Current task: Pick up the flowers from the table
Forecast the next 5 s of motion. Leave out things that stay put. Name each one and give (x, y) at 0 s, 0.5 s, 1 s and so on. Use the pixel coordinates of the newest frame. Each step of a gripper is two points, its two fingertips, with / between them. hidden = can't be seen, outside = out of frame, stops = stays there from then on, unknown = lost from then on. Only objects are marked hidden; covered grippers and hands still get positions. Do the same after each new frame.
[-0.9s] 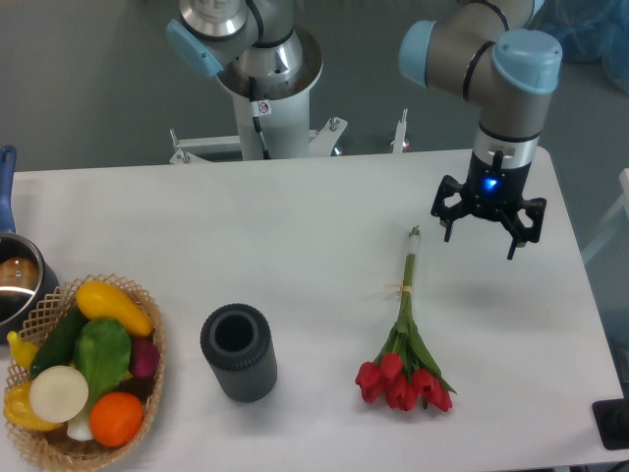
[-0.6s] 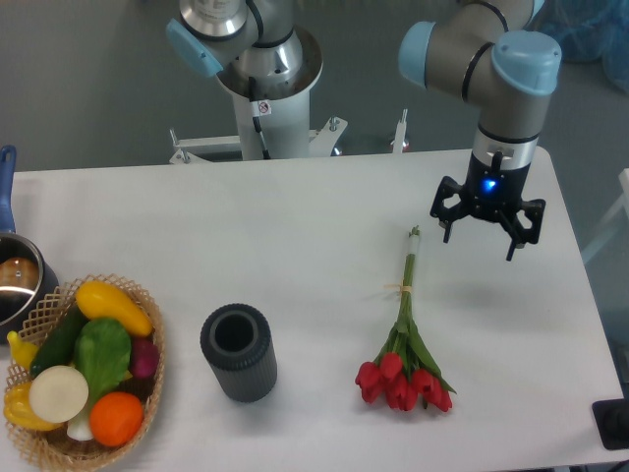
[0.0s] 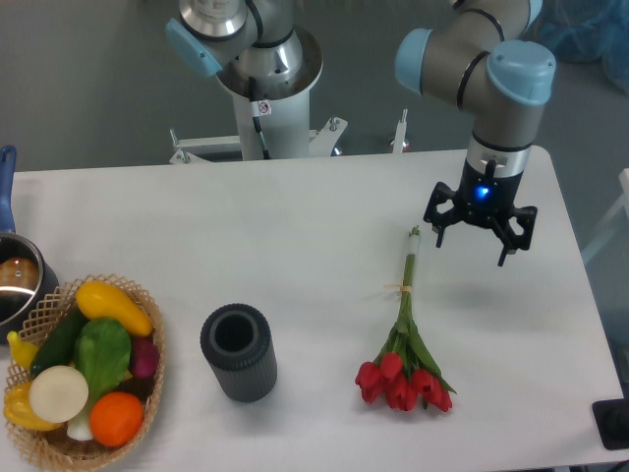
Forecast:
red tulip bouquet: (405, 342) (405, 342) (405, 342) (405, 342) (405, 342) (404, 342) (402, 342) (399, 341) (393, 341) (398, 342) (421, 361)
gripper: (496, 261)/(440, 245) (486, 266)/(431, 249) (440, 282)/(391, 264) (424, 298)/(376, 277) (418, 310)/(371, 289) (419, 312)/(373, 291) (416, 311)/(378, 294) (408, 310)/(382, 298) (401, 307)/(390, 303) (404, 306)/(395, 303) (431, 315)/(421, 312)

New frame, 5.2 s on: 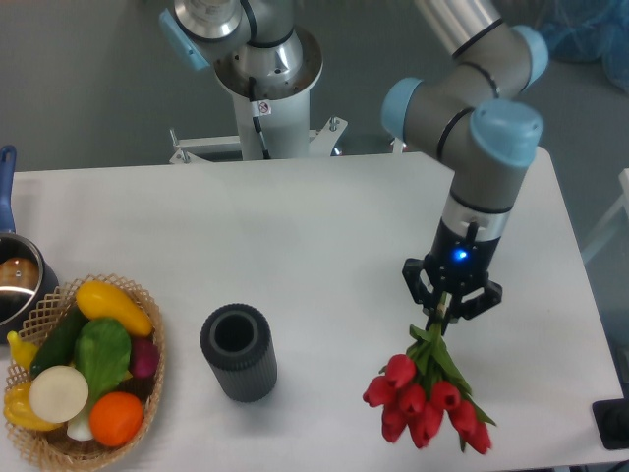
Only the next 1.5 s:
red tulip bouquet: (430, 370) (427, 374) (432, 331) (448, 304)
gripper: (440, 328)/(430, 325) (431, 341)/(418, 336) (419, 320)/(406, 313) (428, 304)/(415, 297)

